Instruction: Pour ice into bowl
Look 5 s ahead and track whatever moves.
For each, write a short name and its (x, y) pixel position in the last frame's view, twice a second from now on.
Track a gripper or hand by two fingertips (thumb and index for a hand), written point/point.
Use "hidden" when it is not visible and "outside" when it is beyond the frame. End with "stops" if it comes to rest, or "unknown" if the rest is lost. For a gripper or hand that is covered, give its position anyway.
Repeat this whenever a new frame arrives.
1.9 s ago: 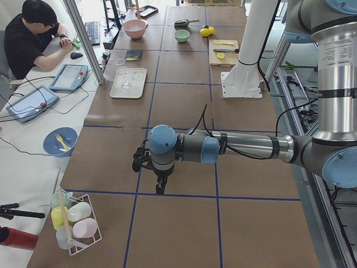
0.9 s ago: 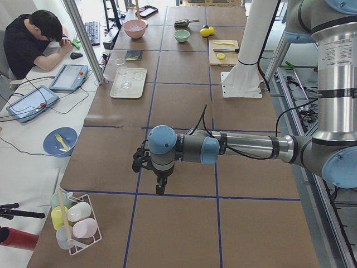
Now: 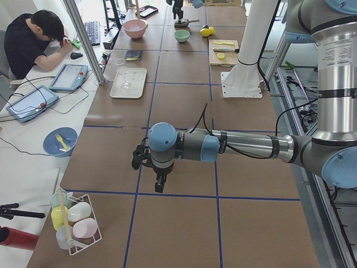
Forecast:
green bowl: (182, 36) (182, 36) (181, 38) (177, 45) (174, 52) (172, 65) (172, 78) (173, 87) (174, 96) stops
robot's left gripper: (161, 188)/(166, 168) (161, 188)/(166, 168) (161, 188)/(166, 168) (161, 188)/(166, 168) (161, 188)/(166, 168) (161, 187)/(166, 168) (161, 187)/(166, 167) (161, 187)/(166, 167) (161, 187)/(166, 167) (157, 186)/(164, 166) (150, 180)/(159, 162)
robot's right gripper: (179, 22)/(175, 18) (181, 30)/(177, 27) (180, 32)/(178, 30) (178, 32)/(178, 32) (171, 39)/(171, 39) (170, 59)/(170, 59) (171, 79)/(171, 78) (173, 90)/(173, 89) (172, 90)/(172, 87) (159, 74)/(159, 67) (153, 44)/(151, 38)

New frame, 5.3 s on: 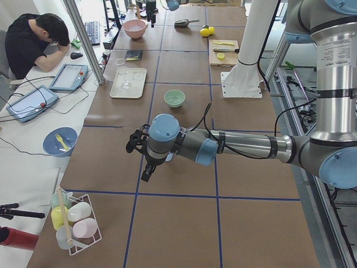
robot's left gripper: (146, 177)/(156, 159) (134, 161)/(149, 147) (136, 147)/(151, 134) (150, 145)/(161, 132) (160, 149)/(169, 135) (167, 149)/(173, 135) (170, 154)/(174, 140) (167, 157)/(171, 143) (165, 156)/(169, 143) (164, 159)/(167, 146) (162, 160)/(165, 147)
robot's right gripper: (153, 26)/(149, 21) (163, 5)/(159, 1) outside outside stops

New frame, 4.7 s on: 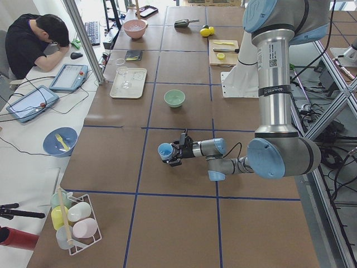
light blue cup: (166, 151) (165, 151) (165, 151) (163, 140) (162, 128) (161, 117) (160, 106) (162, 100) (168, 100) stops
hand on the left: (65, 42)/(69, 43) (65, 42)/(69, 43) (65, 42)/(69, 43) (65, 42)/(69, 43) (65, 42)/(69, 43) (65, 42)/(69, 43) (66, 41)/(70, 42) (67, 40)/(71, 42) (67, 40)/(71, 41) (49, 33)/(47, 30) (35, 26)/(29, 20)
robot's left gripper: (163, 161)/(166, 147) (161, 159)/(164, 145) (160, 159)/(162, 148) (159, 152)/(161, 143) (155, 134)/(160, 127) (154, 121)/(160, 117) (150, 107)/(155, 106) (158, 99)/(163, 102) (163, 97)/(167, 102) (163, 93)/(167, 101) (164, 93)/(167, 102)

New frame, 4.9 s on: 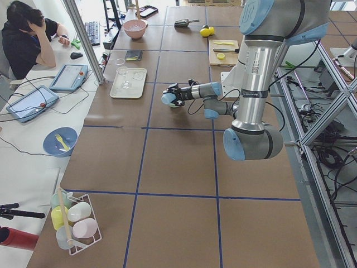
light blue cup: (168, 98) (168, 97) (168, 96) (168, 93) (169, 89) (171, 85) (173, 81) (172, 92) (169, 108) (167, 124) (164, 143)
hand on the left: (35, 27)/(28, 21) (35, 24)/(29, 17) (35, 21)/(29, 13) stops
hand on the right: (60, 42)/(65, 46) (60, 43)/(64, 47) (60, 45)/(64, 49) (63, 43)/(67, 47) (68, 40)/(73, 43) (71, 39)/(76, 40) stops
robot's left gripper: (163, 93)/(167, 102) (164, 92)/(166, 101) (163, 91)/(165, 101) (163, 90)/(165, 100) (164, 83)/(166, 92) (165, 83)/(170, 86) (168, 85)/(172, 81) (167, 86)/(171, 80) (166, 100)/(170, 93) (162, 128)/(165, 119) (160, 151)/(162, 141)

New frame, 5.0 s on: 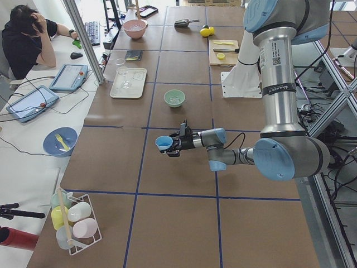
light blue cup: (164, 144) (163, 147) (163, 149) (164, 150) (165, 151) (165, 151) (165, 151) (165, 151) (165, 151) (165, 151) hidden
robot's left gripper: (160, 151)/(162, 141) (158, 155)/(159, 145) (158, 156)/(159, 146) (159, 157)/(161, 144) (159, 153)/(161, 139) (153, 146)/(158, 133) (137, 150)/(147, 141) (123, 167)/(137, 156) (125, 188)/(134, 171) (150, 197)/(154, 176) (154, 196)/(157, 175)
robot's right gripper: (178, 1)/outside (178, 1)/outside (178, 1)/outside (177, 1)/outside (177, 1)/outside (177, 1)/outside (177, 1)/outside (177, 0)/outside outside (175, 1)/outside (171, 13)/(168, 10)

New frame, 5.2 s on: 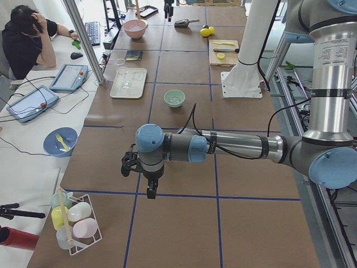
green bowl: (175, 98) (175, 98) (175, 98) (175, 98) (175, 98) (171, 87) (165, 71) (164, 56) (169, 42) (174, 38) (177, 38)
hand on the left: (37, 22)/(32, 14) (50, 27)/(48, 23) (63, 33)/(65, 32) (75, 38)/(79, 40) (73, 39)/(77, 42) (72, 40)/(77, 43) stops
hand on the right: (73, 38)/(77, 40) (72, 37)/(77, 39) (72, 36)/(77, 38) (71, 36)/(76, 38) (70, 37)/(76, 38) (66, 38)/(73, 39) (63, 41)/(71, 41) stops
robot's right gripper: (170, 21)/(166, 17) (169, 53)/(167, 48) (167, 80)/(167, 74) (171, 92)/(171, 84) (171, 92)/(171, 89) (170, 89)/(170, 88) (163, 72)/(163, 72) (160, 47)/(160, 46) (166, 35)/(165, 35) (175, 33)/(175, 33) (176, 35)/(175, 34)

